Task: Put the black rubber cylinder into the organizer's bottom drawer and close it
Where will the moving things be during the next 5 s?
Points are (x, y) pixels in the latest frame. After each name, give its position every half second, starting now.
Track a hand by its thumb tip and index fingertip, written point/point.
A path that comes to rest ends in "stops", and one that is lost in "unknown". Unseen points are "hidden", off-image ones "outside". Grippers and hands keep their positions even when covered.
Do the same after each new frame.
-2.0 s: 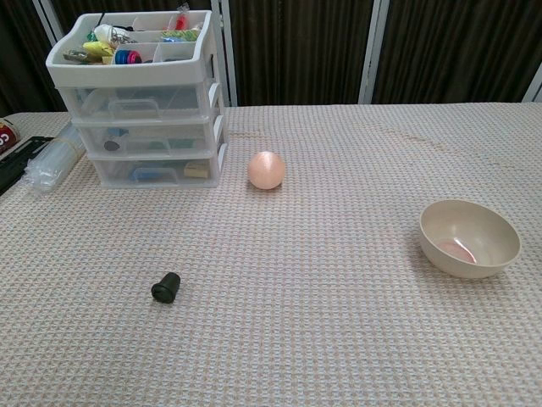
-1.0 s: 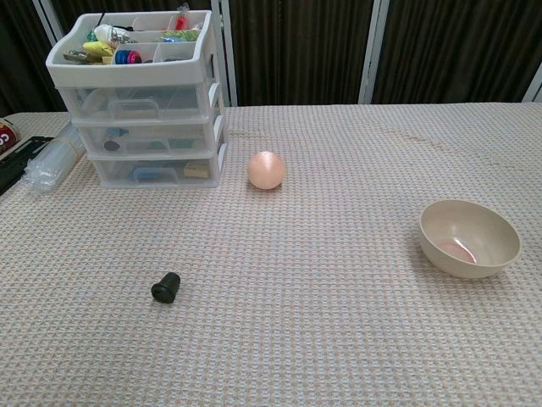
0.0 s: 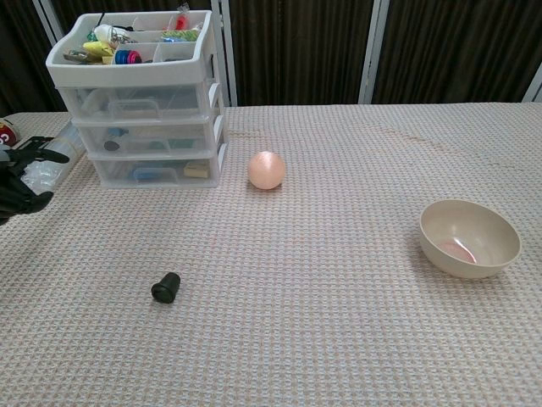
five-fingered robot hand: (53, 194)/(69, 159) (117, 180)/(124, 154) (145, 170)/(147, 149) (153, 163)/(161, 151) (160, 159)/(171, 153) (149, 165)/(156, 152) (153, 164)/(160, 153) (160, 164)/(170, 153) (163, 170)/(173, 158) (140, 183)/(156, 169) (110, 169)/(132, 142)

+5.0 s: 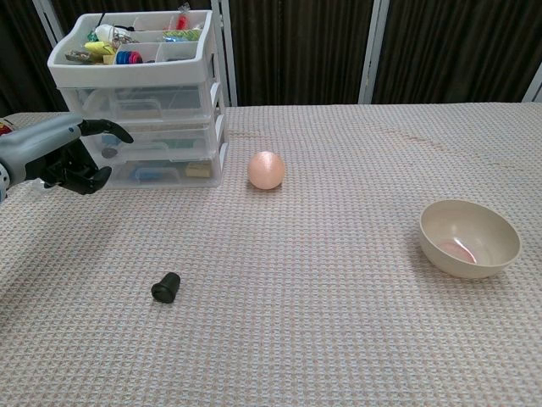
black rubber cylinder: (166, 288) (166, 288) (166, 288) (166, 288) (166, 288) (166, 288) (166, 288) (166, 288) (166, 288) (167, 288) (172, 276)
clear plastic drawer: (147, 138) (147, 138) (145, 142) (138, 151) (120, 165) stops
five-fingered robot hand: (110, 169)/(132, 142) (106, 148)/(128, 123) (107, 154)/(125, 139) (104, 156)/(115, 160) (69, 177)/(86, 176) (69, 167)/(95, 140) (84, 231)/(113, 178) (110, 288)/(149, 245) (137, 306)/(169, 272) (155, 298)/(179, 275) (160, 287)/(183, 263)

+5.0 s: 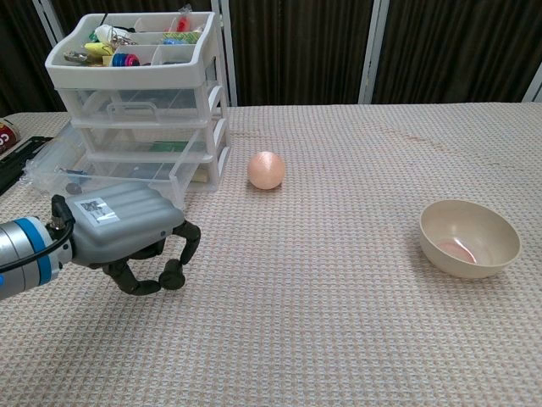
black rubber cylinder: (172, 276) (166, 187) (130, 150) (132, 167) (140, 186) (140, 186) (141, 185) (146, 180) (153, 172) (150, 160) (147, 156)
clear plastic drawer: (117, 167) (117, 167) (117, 167) (117, 167) (117, 167) (117, 167) (117, 166) (119, 163) (124, 158) (126, 149) (125, 146)
five-fingered robot hand: (160, 287)/(183, 263) (155, 200)/(175, 173) (120, 161)/(138, 137) (114, 165)/(135, 139) (99, 168)/(131, 141) (41, 197)/(101, 178) (4, 246)/(65, 244) (27, 239)/(92, 241) (48, 229)/(111, 233) (46, 212)/(105, 216) (43, 206)/(100, 209)

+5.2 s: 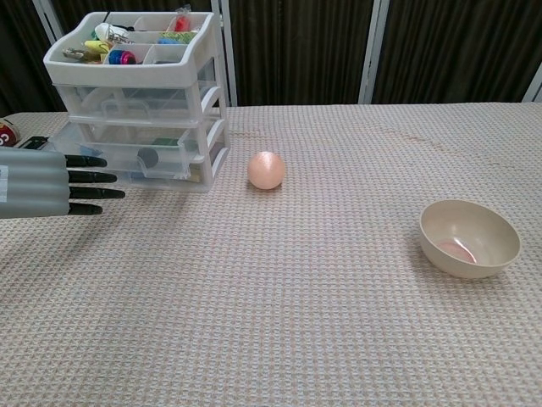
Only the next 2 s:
black rubber cylinder: (147, 158) (152, 148) (153, 141) stops
clear plastic drawer: (125, 148) (132, 141) (138, 136) stops
five-fingered robot hand: (46, 207)/(102, 210) (47, 201)/(109, 198) (54, 196)/(118, 187) (62, 193)/(125, 183) (66, 193)/(130, 182)

